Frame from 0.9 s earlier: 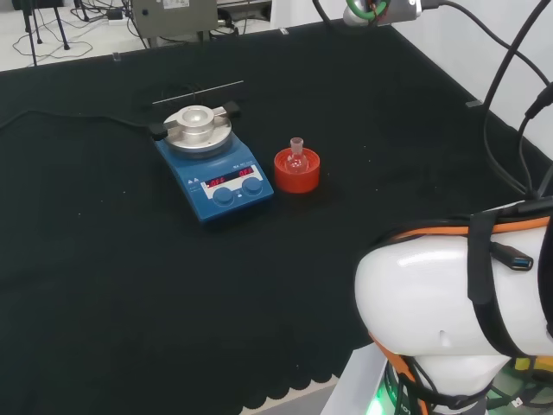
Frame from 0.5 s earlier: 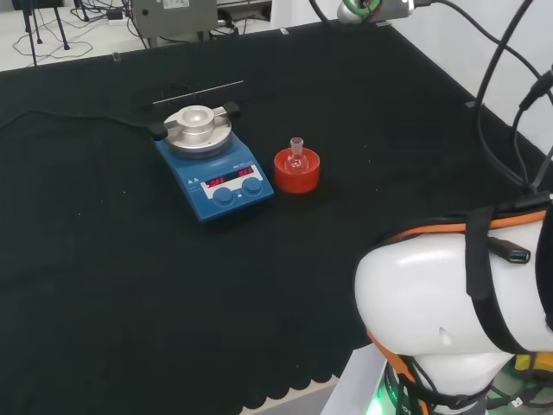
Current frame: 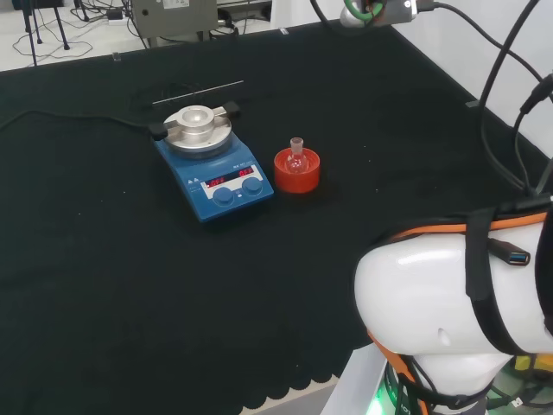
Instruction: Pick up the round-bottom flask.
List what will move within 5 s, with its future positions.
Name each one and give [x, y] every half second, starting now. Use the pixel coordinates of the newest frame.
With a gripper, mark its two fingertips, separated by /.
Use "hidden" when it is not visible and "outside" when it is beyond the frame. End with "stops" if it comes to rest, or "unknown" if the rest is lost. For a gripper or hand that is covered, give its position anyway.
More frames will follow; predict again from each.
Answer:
white two-finger robot gripper: outside outside [286, 32]/[301, 1] [289, 78]/[302, 45] [291, 103]/[304, 71] [293, 127]/[305, 98] [293, 141]/[305, 111] [293, 151]/[305, 121] [291, 156]/[303, 129] [289, 155]/[300, 134] [287, 155]/[298, 137]

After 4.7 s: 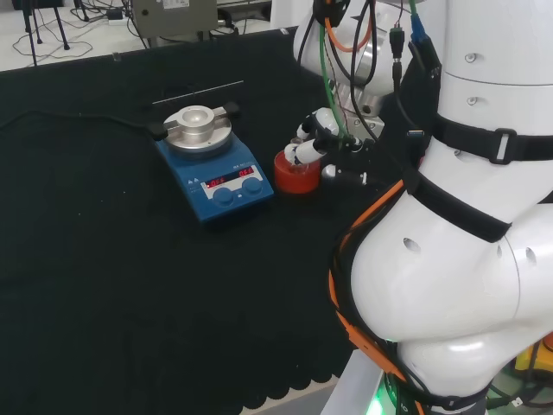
white two-finger robot gripper: [288, 155]/[299, 136] [287, 155]/[298, 137] [286, 155]/[296, 139] [288, 154]/[296, 140] [291, 154]/[297, 141] [294, 152]/[298, 141] [288, 155]/[295, 133] [278, 159]/[289, 128] [276, 160]/[285, 134] [276, 159]/[283, 141] [277, 156]/[283, 143]

